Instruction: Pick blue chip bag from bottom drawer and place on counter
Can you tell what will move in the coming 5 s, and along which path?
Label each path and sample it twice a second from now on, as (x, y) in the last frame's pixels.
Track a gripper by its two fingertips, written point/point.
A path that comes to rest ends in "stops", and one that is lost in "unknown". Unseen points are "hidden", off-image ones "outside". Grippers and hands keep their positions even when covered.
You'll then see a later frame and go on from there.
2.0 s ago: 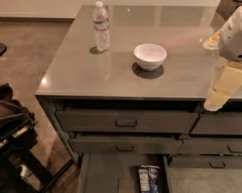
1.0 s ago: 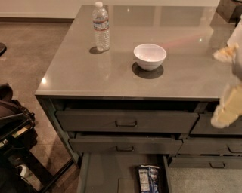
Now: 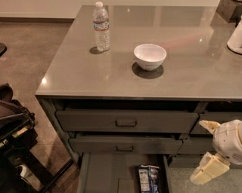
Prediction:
robot gripper: (194, 180)/(200, 123) (185, 185)/(194, 129) (164, 191)/(175, 143) (158, 189)/(168, 145) (158, 190)/(169, 149) (157, 191)/(169, 155) (155, 191)/(168, 162) (151, 191)/(166, 164) (145, 191)/(162, 168) (144, 191)/(161, 169) (140, 190)/(158, 167)

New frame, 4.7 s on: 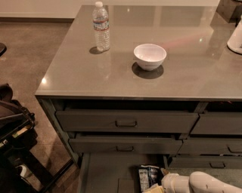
blue chip bag: (149, 181) (149, 181) (149, 181) (149, 181) (149, 181) (149, 181) (149, 181) (147, 182) (144, 183) (143, 184) (142, 185)
robot gripper: (143, 191)/(161, 169) (138, 189)/(156, 166) (137, 188)/(156, 166) (137, 189)/(157, 168) (137, 189)/(157, 169) (135, 191)/(155, 173) (133, 191)/(153, 175) (135, 190)/(150, 176) (138, 187)/(146, 179) (140, 185)/(143, 181) (141, 184)/(143, 182)

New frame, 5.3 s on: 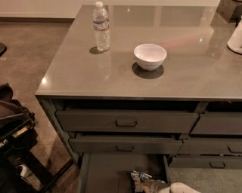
blue chip bag: (143, 184) (146, 181) (152, 176) (153, 176) (156, 170) (159, 164) (162, 159) (156, 139) (153, 126) (150, 116) (147, 106)
robot gripper: (141, 184)/(143, 181) (146, 180)/(148, 177) (152, 174)/(155, 171) (153, 173)/(156, 170) (157, 169)/(160, 165) (162, 164)/(165, 159) (166, 159)/(169, 154) (160, 139)/(162, 132) (156, 126)/(158, 118) (153, 115)/(155, 107) (150, 105)/(152, 97)

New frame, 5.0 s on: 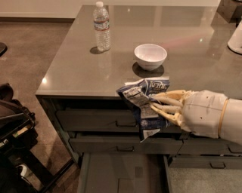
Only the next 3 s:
blue chip bag: (147, 106) (150, 86) (145, 68) (119, 64) (102, 65) (100, 69) (96, 79)
robot gripper: (150, 105)/(152, 97) (152, 84)/(153, 76) (147, 65)/(147, 57) (120, 60)/(121, 52) (102, 60)/(103, 52) (102, 63)/(101, 52) (103, 72)/(99, 49)

